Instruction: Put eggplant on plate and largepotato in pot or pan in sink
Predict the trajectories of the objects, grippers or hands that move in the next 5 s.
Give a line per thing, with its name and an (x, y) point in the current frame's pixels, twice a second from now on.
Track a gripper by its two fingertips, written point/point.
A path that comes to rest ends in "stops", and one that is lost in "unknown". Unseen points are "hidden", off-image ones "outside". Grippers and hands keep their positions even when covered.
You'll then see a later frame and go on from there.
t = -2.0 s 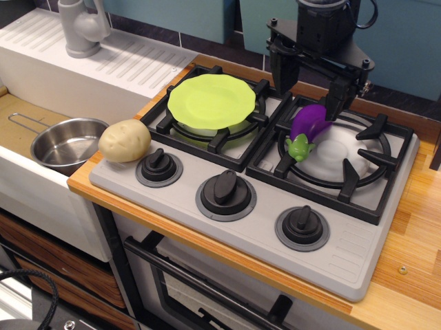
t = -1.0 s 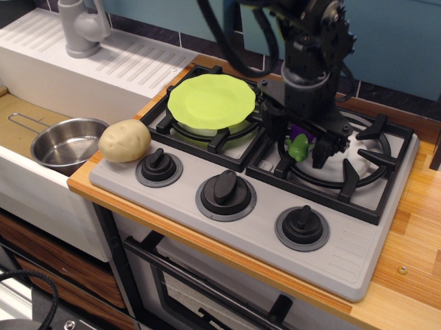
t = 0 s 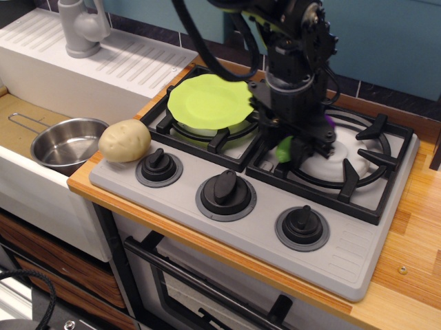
purple toy eggplant: (309, 131) (304, 118) (297, 109) (256, 92) (228, 81) (223, 82) (219, 93) (220, 102) stops
black robot gripper: (270, 146)/(297, 166) (267, 137)/(295, 157) (256, 117)/(281, 136) (218, 103)/(238, 120) (193, 94)/(210, 109) (189, 93)/(205, 108) (189, 93)/(204, 109) (181, 89)/(209, 118) (185, 65)/(216, 93) (195, 69)/(225, 98) (181, 86)/(207, 123)

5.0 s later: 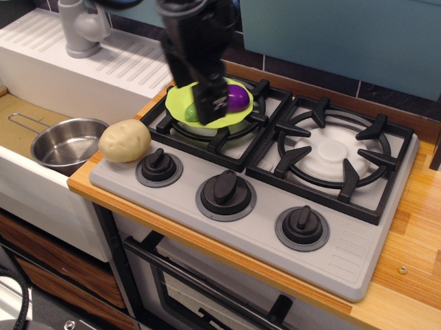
large beige potato: (125, 141) (125, 141) (125, 141) (125, 141) (125, 141) (125, 141) (136, 140) (122, 144) (117, 151) stops
black robot gripper: (181, 86)/(207, 123) (146, 83)/(170, 124) (110, 78)/(137, 115) (95, 95)/(126, 127) (87, 111)/(121, 141) (89, 115)/(124, 145) (125, 122)/(158, 151) (114, 127)/(147, 155) (111, 132)/(145, 161) (112, 133)/(147, 162) (113, 134)/(149, 162)

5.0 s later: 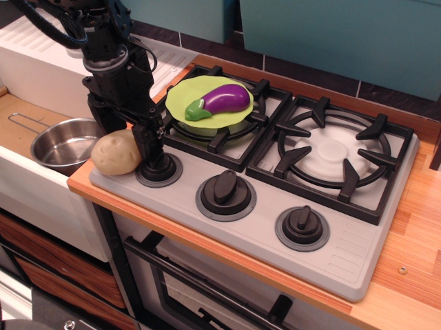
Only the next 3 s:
large beige potato: (117, 152) (118, 152) (109, 153) (105, 158) (93, 142) (61, 132) (69, 131)
black robot gripper: (113, 134)/(149, 162) (114, 135)/(149, 162) (98, 142)/(132, 165) (95, 141)/(128, 164) (85, 110)/(107, 131) (77, 104)/(93, 120) (96, 100)/(122, 129)

